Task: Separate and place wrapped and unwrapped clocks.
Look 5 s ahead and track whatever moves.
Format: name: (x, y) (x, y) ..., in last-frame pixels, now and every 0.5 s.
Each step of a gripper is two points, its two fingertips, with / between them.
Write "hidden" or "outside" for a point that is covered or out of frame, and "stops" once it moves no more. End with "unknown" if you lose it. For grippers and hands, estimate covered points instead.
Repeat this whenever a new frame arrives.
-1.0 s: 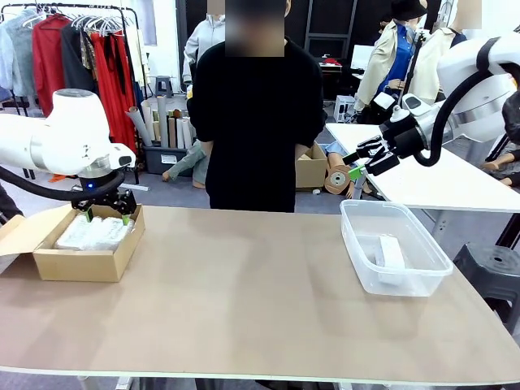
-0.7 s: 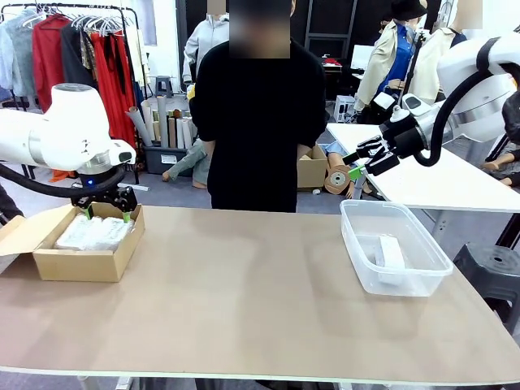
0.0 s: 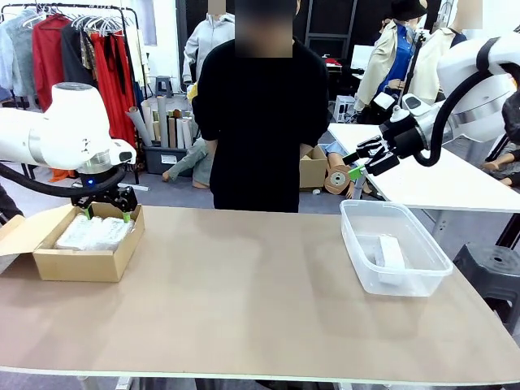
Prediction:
robot's left gripper: (125, 220)/(92, 216) (125, 220)/(92, 216) (125, 220)/(92, 216) (129, 225)/(97, 220) (132, 214)/(108, 217) (130, 194)/(128, 202) (148, 169)/(150, 172) (149, 171)/(151, 174) (146, 183)/(160, 178) (143, 174)/(161, 158) (148, 172)/(161, 153)

